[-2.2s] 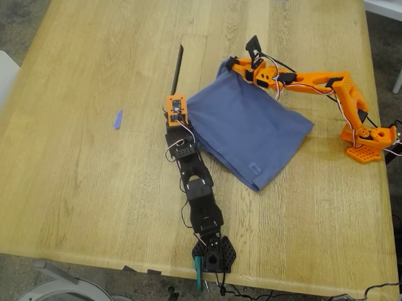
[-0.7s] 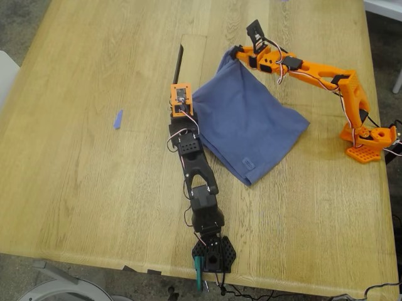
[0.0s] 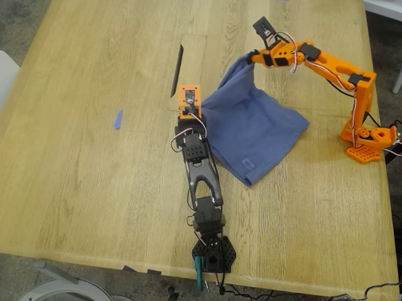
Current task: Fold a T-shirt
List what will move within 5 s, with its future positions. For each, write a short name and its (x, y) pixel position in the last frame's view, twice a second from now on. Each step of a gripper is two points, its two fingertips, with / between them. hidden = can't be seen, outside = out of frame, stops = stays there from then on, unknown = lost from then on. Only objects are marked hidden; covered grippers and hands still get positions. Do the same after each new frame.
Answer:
blue T-shirt: (251, 124) (258, 127) (256, 130) (255, 134) (256, 137) (256, 139) (255, 140) (255, 140) (255, 142) (256, 148) (256, 150)
left gripper: (197, 109)/(193, 110) (206, 116)/(202, 116) (223, 130)/(219, 129) (240, 143)/(237, 142) (252, 158)/(248, 155) (260, 167)/(257, 165) (258, 169)/(255, 167) (255, 170)/(251, 167) (259, 171)/(250, 169) (269, 179)/(258, 177) (265, 165)/(257, 164)
right gripper: (247, 59)/(247, 55) (266, 72)/(265, 68) (276, 83)/(275, 79) (286, 93)/(284, 89) (290, 100)/(288, 97) (294, 109)/(293, 105) (297, 118)/(298, 110) (301, 124)/(301, 117) (305, 132)/(307, 118) (310, 136)/(311, 120) (298, 131)/(298, 119)

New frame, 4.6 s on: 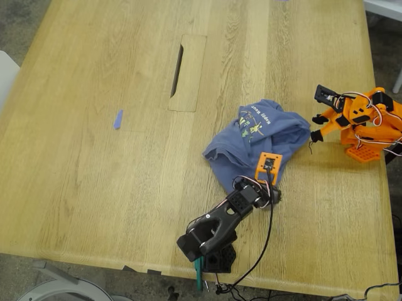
left gripper: (271, 181)/(259, 179) (264, 161)/(257, 161) (255, 148)/(251, 148) (243, 145)/(239, 145) (231, 148)/(227, 148) (214, 146)/(210, 147) (210, 143)/(206, 144) (219, 139)/(215, 140) (225, 137)/(221, 137) (221, 140)/(217, 141) (217, 143)/(213, 145)
right gripper: (311, 137)/(312, 120) (295, 129)/(295, 118) (279, 126)/(278, 120) (268, 130)/(267, 126) (275, 131)/(274, 127) (286, 130)/(285, 125) (288, 125)/(286, 121) (282, 118)/(281, 114) (278, 114)/(277, 110) (281, 121)/(280, 117) (284, 127)/(283, 123)

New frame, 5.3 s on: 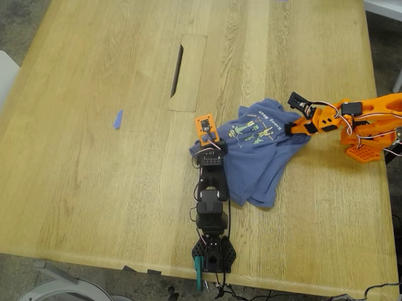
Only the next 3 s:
left gripper: (215, 145)/(211, 147) (198, 157)/(194, 159) (179, 175)/(176, 178) (167, 204)/(166, 208) (165, 224)/(164, 228) (164, 234)/(164, 238) (163, 237)/(164, 241)
right gripper: (286, 131)/(285, 127) (296, 125)/(295, 121) (310, 115)/(309, 111) (331, 106)/(330, 102) (350, 102)/(348, 99) (367, 99)/(364, 97) (371, 99)/(368, 97)

